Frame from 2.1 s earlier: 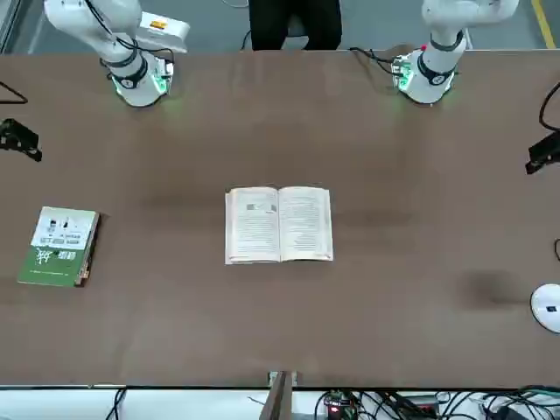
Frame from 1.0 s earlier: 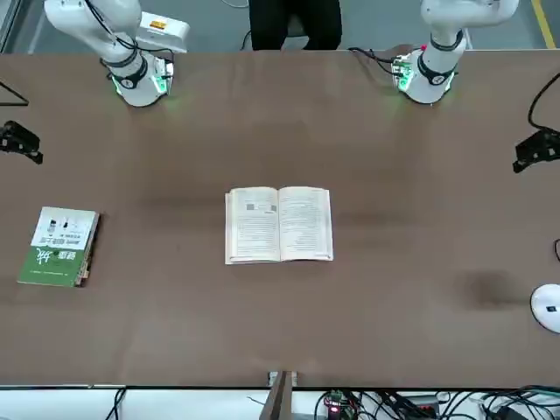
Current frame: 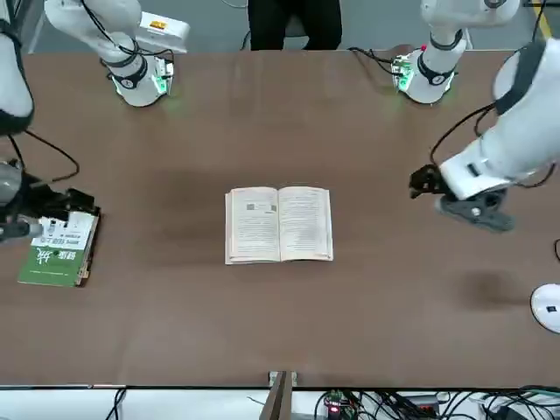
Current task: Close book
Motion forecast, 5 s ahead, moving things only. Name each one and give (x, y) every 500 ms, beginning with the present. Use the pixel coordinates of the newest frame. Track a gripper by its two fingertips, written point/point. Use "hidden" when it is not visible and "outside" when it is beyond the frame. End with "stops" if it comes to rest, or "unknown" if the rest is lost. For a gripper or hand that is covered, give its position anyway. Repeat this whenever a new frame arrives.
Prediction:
left gripper: (100, 210)/(98, 214) (127, 226)/(126, 231) (158, 231)/(158, 236) (190, 233)/(190, 237) (207, 231)/(207, 236) (218, 235)/(218, 240) (227, 235)/(227, 239) (233, 234)/(233, 238) (239, 233)/(239, 237) stops
right gripper: (410, 192)/(412, 198) (382, 203)/(384, 209) (367, 211)/(369, 217) (356, 219)/(359, 224) (347, 226)/(350, 231) (343, 231)/(345, 236) (337, 233)/(340, 239) (335, 234)/(337, 240) (333, 235)/(336, 241) (328, 234)/(331, 240) (323, 234)/(326, 240)

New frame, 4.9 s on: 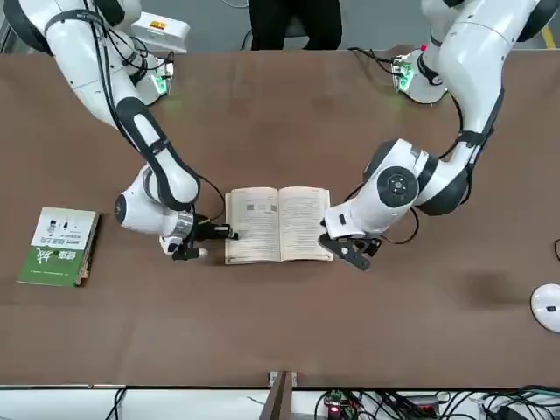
right gripper: (325, 234)/(327, 240) (318, 234)/(321, 240) (315, 234)/(318, 240) (312, 234)/(315, 240) (307, 235)/(309, 240) (299, 237)/(301, 242) (296, 239)/(298, 244) (295, 241)/(297, 246) (295, 243)/(297, 247) stops

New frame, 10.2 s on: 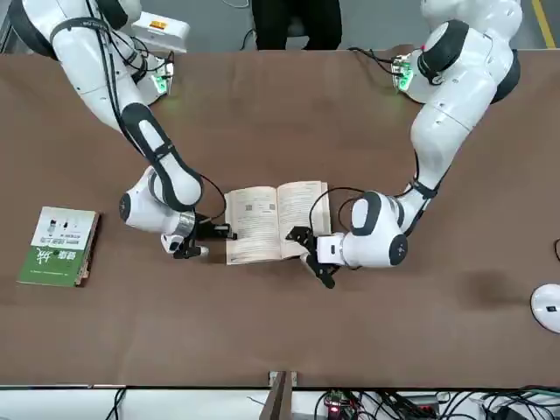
white paperback book: (278, 222) (278, 222) (278, 222) (278, 220) (277, 220) (275, 219) (274, 219) (274, 220) (272, 219) (266, 219) (260, 221)
right gripper: (285, 237)/(287, 240) (285, 235)/(286, 239) (286, 234)/(287, 237) (286, 232)/(286, 236) (284, 230)/(285, 234) (284, 229)/(285, 232) (289, 227)/(289, 231) (294, 226)/(293, 230) (289, 224)/(288, 227) (282, 220)/(280, 224) (278, 220)/(276, 224)

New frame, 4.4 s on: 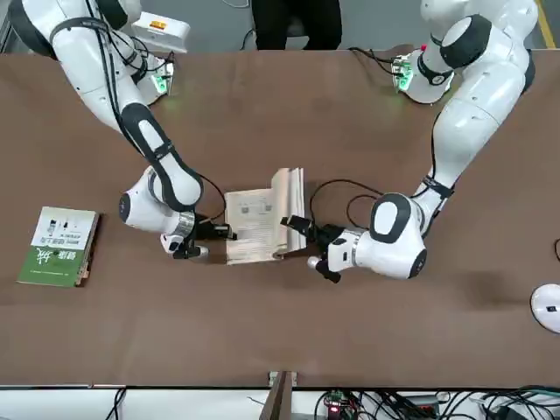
white paperback book: (267, 219) (261, 221) (255, 223) (252, 224) stops
left gripper: (237, 234)/(237, 239) (235, 234)/(235, 239) (233, 234)/(233, 239) (225, 235)/(225, 240) (212, 236)/(211, 241) (182, 233)/(181, 237) (165, 234)/(164, 238) (140, 240)/(140, 245) (115, 244)/(115, 249) (95, 234)/(93, 240) (77, 195)/(75, 200)
right gripper: (283, 220)/(281, 224) (279, 220)/(277, 224) (275, 220)/(274, 224) (281, 224)/(280, 229) (294, 232)/(293, 237) (313, 241)/(312, 247) (336, 249)/(337, 255) (374, 250)/(375, 256) (416, 240)/(417, 246) (431, 219)/(432, 225) (451, 205)/(452, 211)

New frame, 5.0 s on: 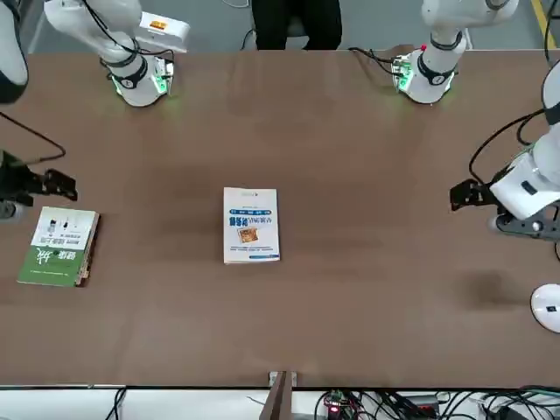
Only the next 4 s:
left gripper: (77, 195)/(75, 200) (70, 183)/(68, 189) (62, 171)/(60, 177) (56, 175)/(54, 180) (53, 179)/(51, 183) (51, 180)/(49, 185) stops
right gripper: (451, 205)/(452, 211) (462, 181)/(464, 187) (473, 157)/(475, 164) (468, 144)/(471, 149) (477, 141)/(480, 147) (488, 145)/(489, 150) (497, 152)/(499, 157) stops

